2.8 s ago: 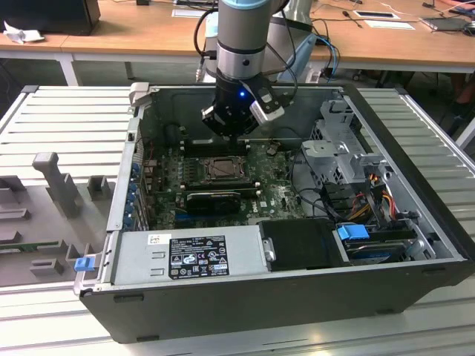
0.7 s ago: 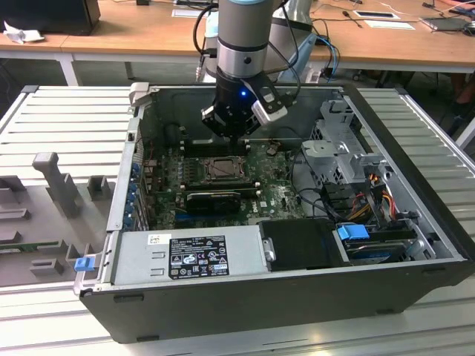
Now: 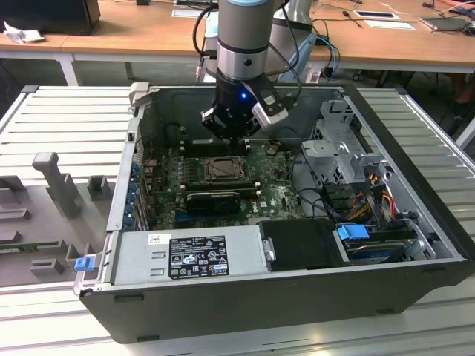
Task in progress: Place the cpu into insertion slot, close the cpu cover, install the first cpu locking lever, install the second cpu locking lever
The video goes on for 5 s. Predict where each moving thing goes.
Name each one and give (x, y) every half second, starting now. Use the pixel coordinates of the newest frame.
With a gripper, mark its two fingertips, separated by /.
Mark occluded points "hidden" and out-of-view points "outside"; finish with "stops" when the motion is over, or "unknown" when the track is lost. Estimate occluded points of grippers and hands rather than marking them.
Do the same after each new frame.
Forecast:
gripper: (233, 152)/(232, 152) (233, 150)/(232, 150) (232, 152)/(232, 152) (232, 154)/(232, 154) (232, 157)/(232, 157) (233, 160)/(232, 160) (233, 161)/(232, 161) (233, 162)/(233, 162) (233, 164)/(232, 164) (231, 166)/(231, 166) (230, 166)/(229, 166)

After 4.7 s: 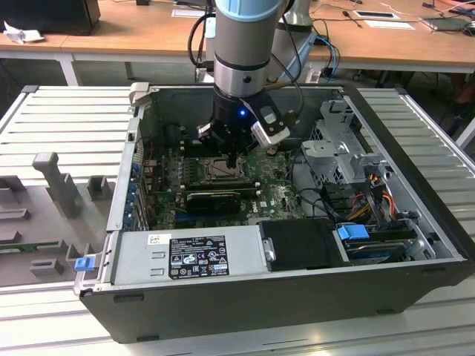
gripper: (231, 166)/(231, 166) (229, 166)/(229, 166) (229, 166)/(228, 166) (227, 169)/(227, 169) (227, 170)/(226, 170) (226, 171)/(226, 171) (224, 170)/(224, 170) (221, 171)/(220, 171) (218, 175)/(217, 175) (215, 179)/(215, 179) (210, 179)/(210, 179)

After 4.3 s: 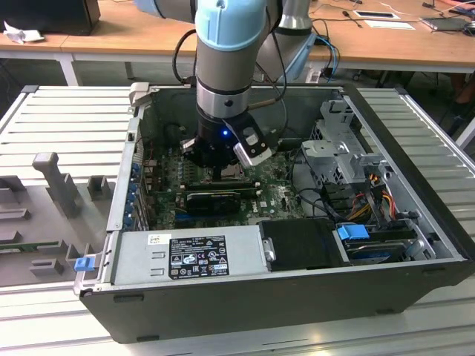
gripper: (217, 177)/(216, 177) (211, 179)/(210, 179) (209, 179)/(209, 179) (209, 179)/(209, 179) (209, 179)/(209, 179) (209, 179)/(209, 179) (209, 179)/(209, 179) (209, 179)/(208, 179) (208, 179)/(208, 179) stops

